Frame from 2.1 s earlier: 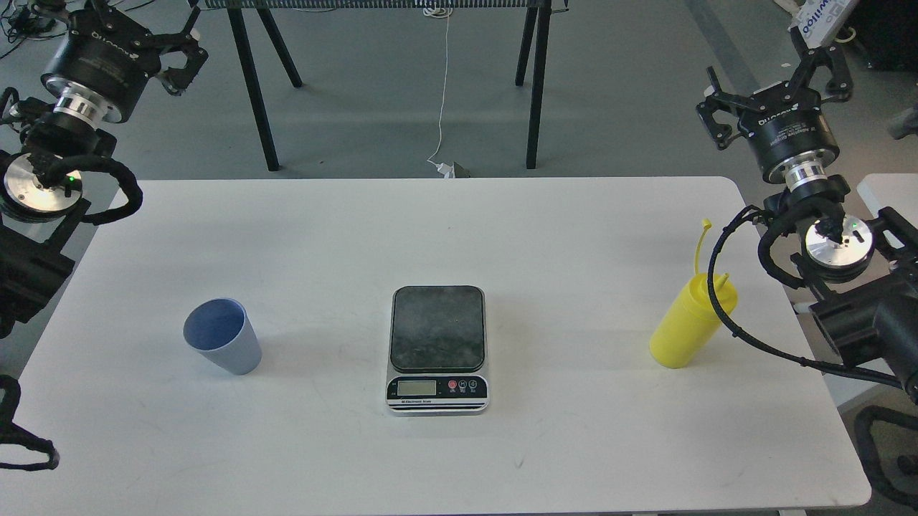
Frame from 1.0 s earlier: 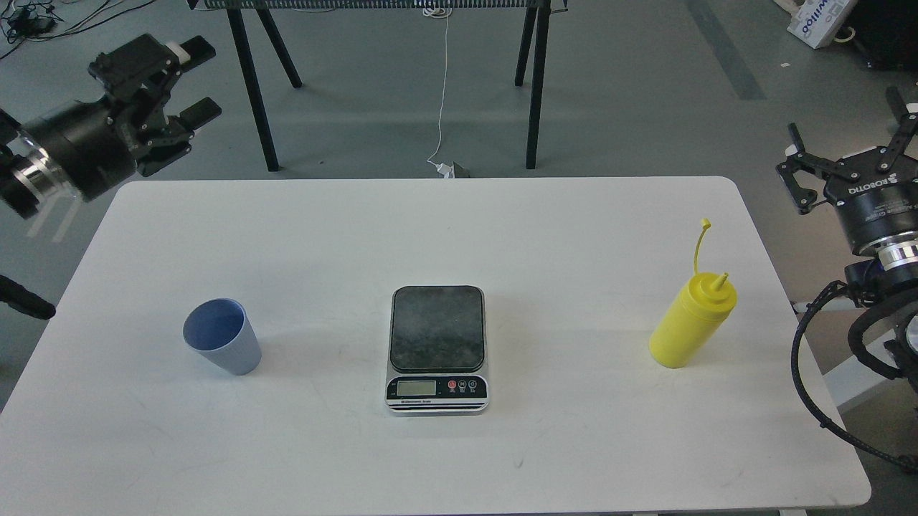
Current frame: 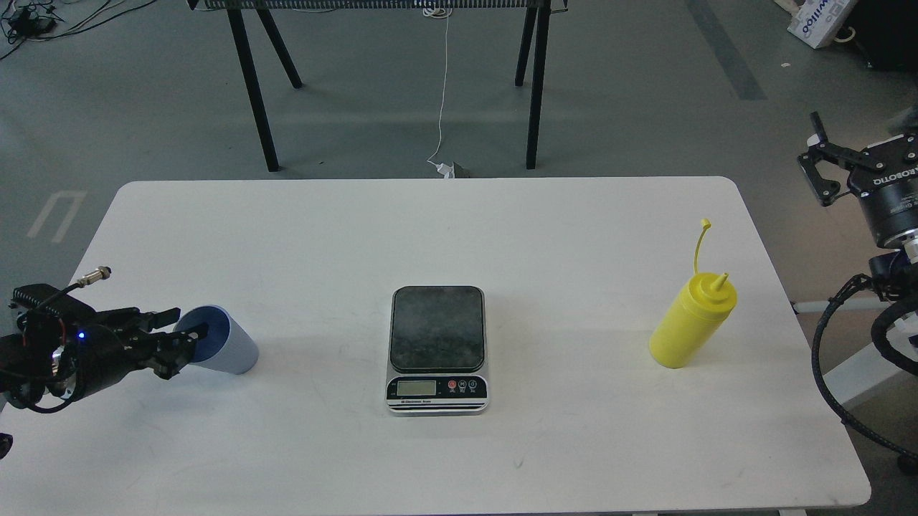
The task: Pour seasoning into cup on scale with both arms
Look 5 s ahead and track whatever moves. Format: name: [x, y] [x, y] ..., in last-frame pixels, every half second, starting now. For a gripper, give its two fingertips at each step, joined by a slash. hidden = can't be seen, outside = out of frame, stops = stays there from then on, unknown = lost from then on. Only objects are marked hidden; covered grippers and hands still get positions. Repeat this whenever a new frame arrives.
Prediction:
blue cup: [218, 340] [248, 297] [402, 273] [424, 285] stops
robot's left gripper: [210, 325]/[194, 316] [240, 276]/[239, 276] [401, 249]/[400, 248] [435, 277]/[434, 274] [433, 283]/[429, 277] [439, 285]/[422, 260] [464, 170]/[430, 158] outside/[343, 38] outside/[240, 12] outside/[233, 37] outside/[225, 37]
robot's right gripper: [913, 78]/[818, 114] [916, 81]/[821, 117] outside/[842, 123] outside/[862, 129] outside/[868, 126] outside/[868, 126] outside/[890, 156] outside outside/[843, 390] [795, 355]/[727, 375] [728, 343]/[666, 361]

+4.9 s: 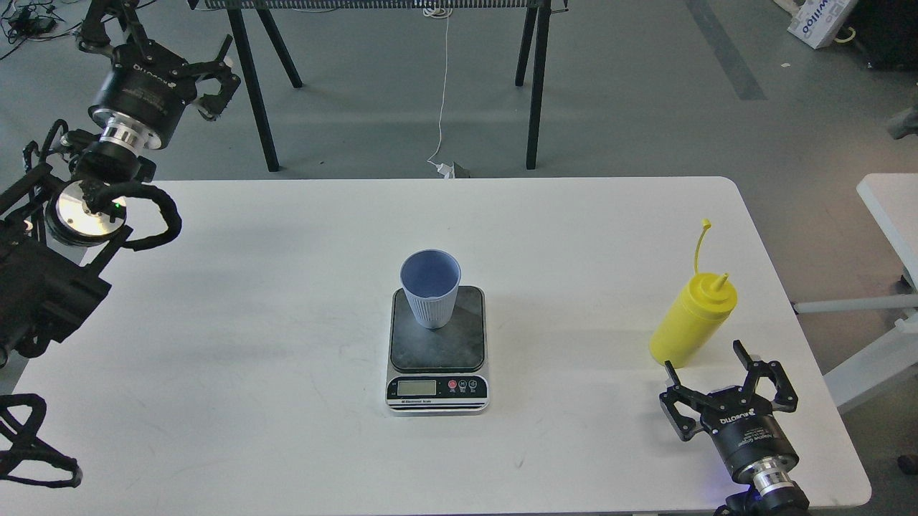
yellow squeeze bottle: [693, 320] [693, 320] [695, 312] [638, 228] [576, 139] [504, 87] [473, 122] [441, 156] [452, 172] [569, 168] [687, 164]
robot's left gripper: outside/[226, 37] outside/[221, 42] outside/[214, 39] outside/[192, 30] outside/[202, 18] outside/[208, 42] outside/[199, 32] outside/[198, 31] outside/[180, 23] outside/[180, 20] outside/[199, 31]
robot's right gripper: [733, 344]/[670, 362] [718, 326]/[658, 342] [711, 287]/[657, 302] [700, 238]/[654, 253] [595, 79]/[568, 128] [459, 70]/[474, 109] [402, 161]/[438, 161] [402, 170]/[439, 164] [406, 176]/[442, 170] [559, 77]/[577, 109] [693, 122]/[659, 167]

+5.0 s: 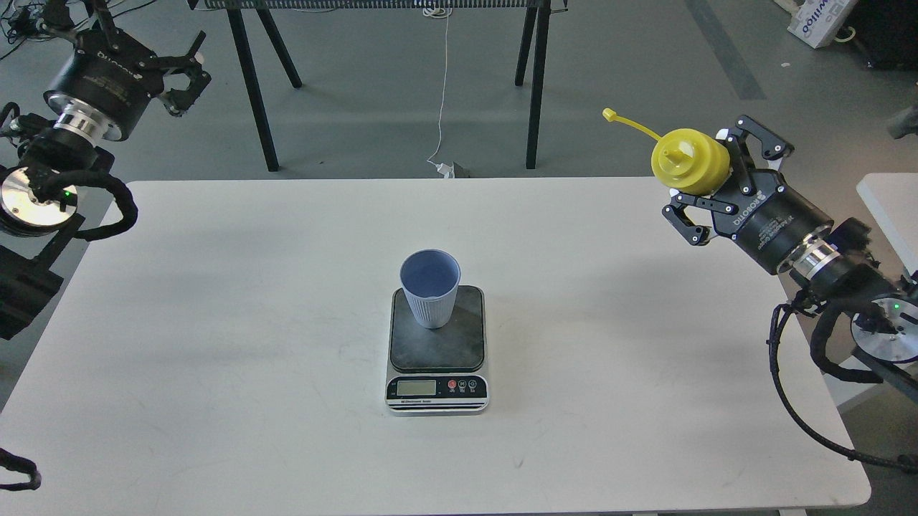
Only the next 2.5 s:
yellow squeeze bottle: [693, 163] [664, 278] [659, 303] [674, 322] [685, 327] [687, 328]
robot's left gripper: outside/[199, 32] outside/[192, 28] outside/[167, 24] outside/[173, 25] outside/[175, 19] outside/[187, 18]
robot's right gripper: [696, 125]/[660, 170] [671, 246]/[630, 267] [657, 278]/[616, 297] [688, 302]/[646, 321] [744, 345]/[686, 374] [917, 194]/[838, 239]

